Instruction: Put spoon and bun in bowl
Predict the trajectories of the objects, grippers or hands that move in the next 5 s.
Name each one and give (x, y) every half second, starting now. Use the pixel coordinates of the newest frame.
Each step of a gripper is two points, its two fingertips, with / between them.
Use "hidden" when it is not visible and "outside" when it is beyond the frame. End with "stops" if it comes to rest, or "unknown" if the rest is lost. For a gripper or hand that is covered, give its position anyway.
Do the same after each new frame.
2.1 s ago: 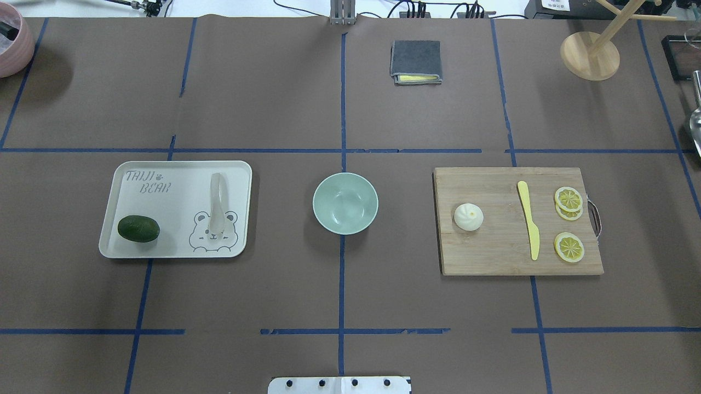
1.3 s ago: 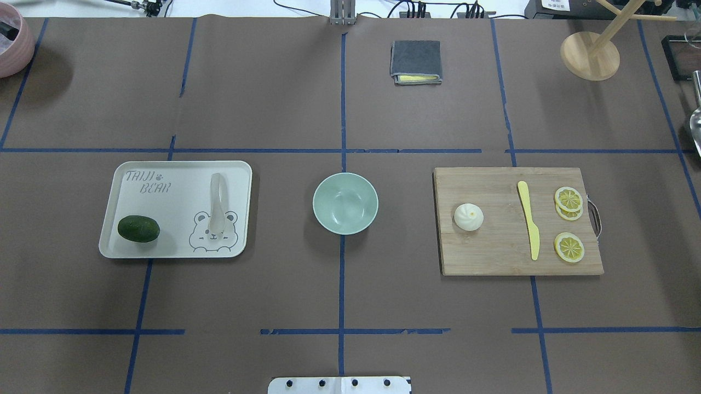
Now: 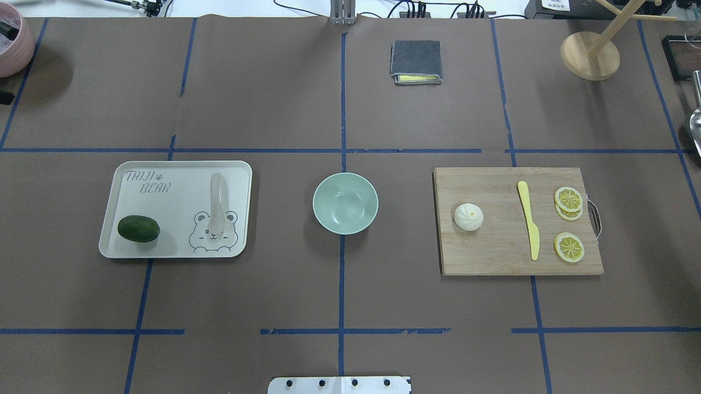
white soup spoon: (217, 205) (217, 205) (217, 205) (217, 205) (216, 205) (215, 205) (214, 204) (218, 201) (231, 193) (283, 186) (324, 189)
robot's left gripper: outside/(22, 99) (58, 81)/(88, 107) (113, 136)/(149, 149) (177, 187)/(203, 186) (199, 193)/(220, 192) (204, 199)/(225, 198) (208, 199)/(225, 198) (213, 196)/(220, 196) (230, 185)/(238, 185) (282, 176)/(289, 173) (318, 185)/(325, 182)

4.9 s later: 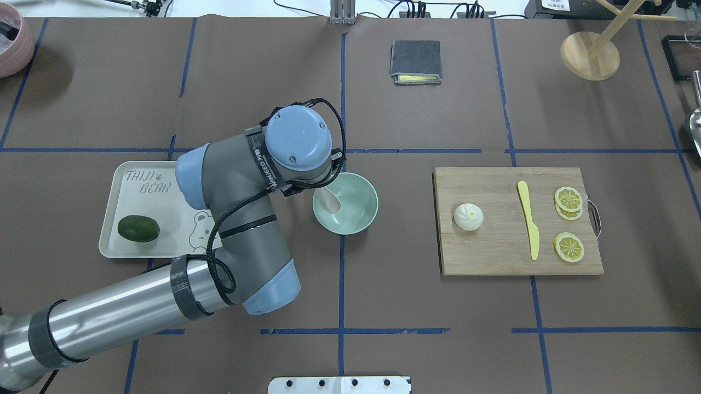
white soup spoon: (320, 187) (332, 194) stops
white steamed bun: (469, 217) (469, 217) (469, 217) (469, 217) (469, 217) (469, 217) (469, 217) (469, 217) (466, 217) (432, 205) (381, 189)
robot's left gripper: (312, 182)/(319, 178) (326, 191)/(335, 186) (303, 197)/(338, 186) (217, 157)/(262, 167) (44, 89)/(84, 113) outside outside stops
robot's right gripper: outside outside outside outside (663, 135)/(700, 124) (544, 159)/(584, 154) (475, 201)/(516, 193) (452, 212)/(488, 204) (461, 211)/(472, 208) (433, 197)/(437, 197) (369, 176)/(372, 175)

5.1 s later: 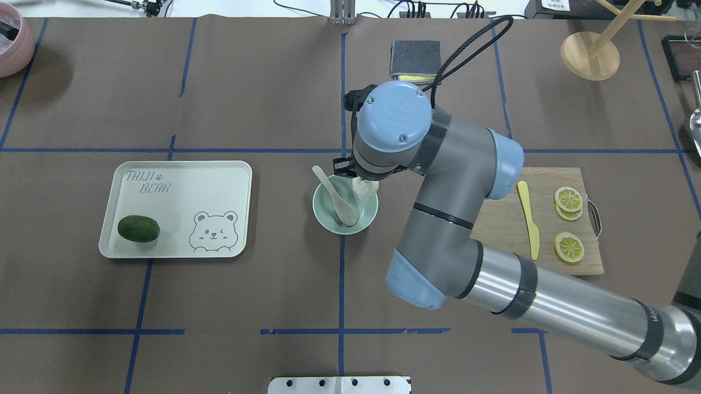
white steamed bun: (366, 185) (353, 199) stops
robot's right gripper: (358, 177)/(361, 176) (343, 191)/(361, 189) (340, 172)/(382, 168) (428, 123)/(470, 114) (589, 101)/(628, 83) outside outside outside stops

